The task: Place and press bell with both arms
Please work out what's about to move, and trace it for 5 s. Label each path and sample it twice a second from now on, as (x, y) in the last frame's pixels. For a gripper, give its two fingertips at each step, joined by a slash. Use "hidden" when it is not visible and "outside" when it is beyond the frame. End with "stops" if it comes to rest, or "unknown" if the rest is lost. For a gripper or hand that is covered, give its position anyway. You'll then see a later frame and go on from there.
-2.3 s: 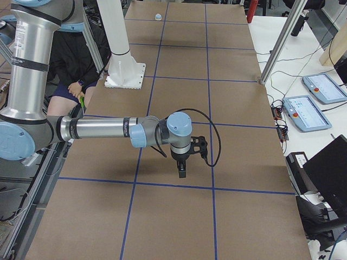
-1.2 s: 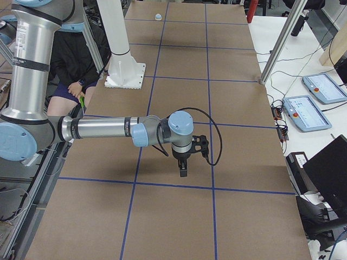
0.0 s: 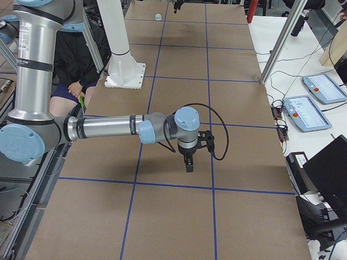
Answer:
small blue and white bell: (158, 17) (158, 17) (158, 17) (158, 17) (158, 17) (158, 17) (158, 17) (164, 20) (170, 23) (176, 28) (184, 43)
robot's left gripper: (177, 12)/(174, 15) (165, 13)/(162, 16) (160, 14)/(157, 17) (159, 16)/(156, 20) (159, 18)/(156, 22) (158, 18)/(155, 22) (158, 19)/(155, 22) (156, 16)/(154, 19) (162, 19)/(160, 22) (176, 28)/(173, 31) (187, 39)/(186, 44)

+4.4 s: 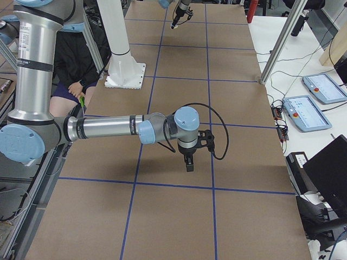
small blue and white bell: (175, 25) (182, 40) (190, 55) (197, 69) (197, 73) (197, 77) (197, 79) hidden hidden hidden hidden
robot's left gripper: (173, 27)/(171, 30) (185, 36)/(184, 40) (192, 54)/(192, 60) (197, 68)/(198, 74) (196, 74)/(196, 80) (195, 73)/(196, 81) (202, 66)/(203, 74) (211, 52)/(211, 58) (208, 31)/(206, 36) (201, 10)/(198, 15) outside
robot's right gripper: (186, 151)/(189, 168) (186, 149)/(189, 167) (186, 149)/(189, 167) (186, 149)/(189, 167) (186, 149)/(189, 166) (188, 147)/(191, 164) (194, 140)/(197, 157) (205, 121)/(211, 136) (208, 104)/(214, 118) (204, 82)/(208, 94) (199, 63)/(201, 72)

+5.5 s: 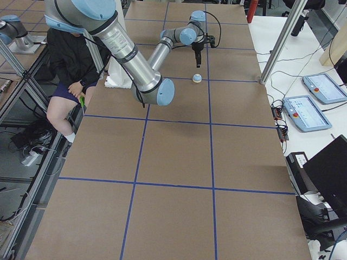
robot's right gripper: (197, 59)/(198, 68) (197, 69)/(198, 73) (198, 73)/(198, 73) (198, 75)/(198, 75) (197, 75)/(197, 75) (197, 74)/(197, 74) (204, 69)/(204, 69) (214, 76)/(216, 82) (222, 94)/(228, 106) (217, 127)/(226, 141) (203, 154)/(211, 171)

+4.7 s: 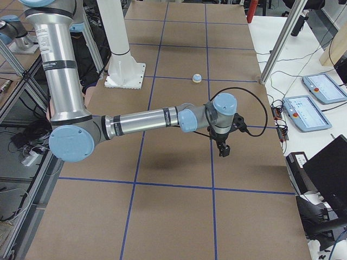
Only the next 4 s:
robot's right gripper: (212, 139)/(221, 154) (202, 153)/(209, 171) (200, 154)/(205, 173) stops

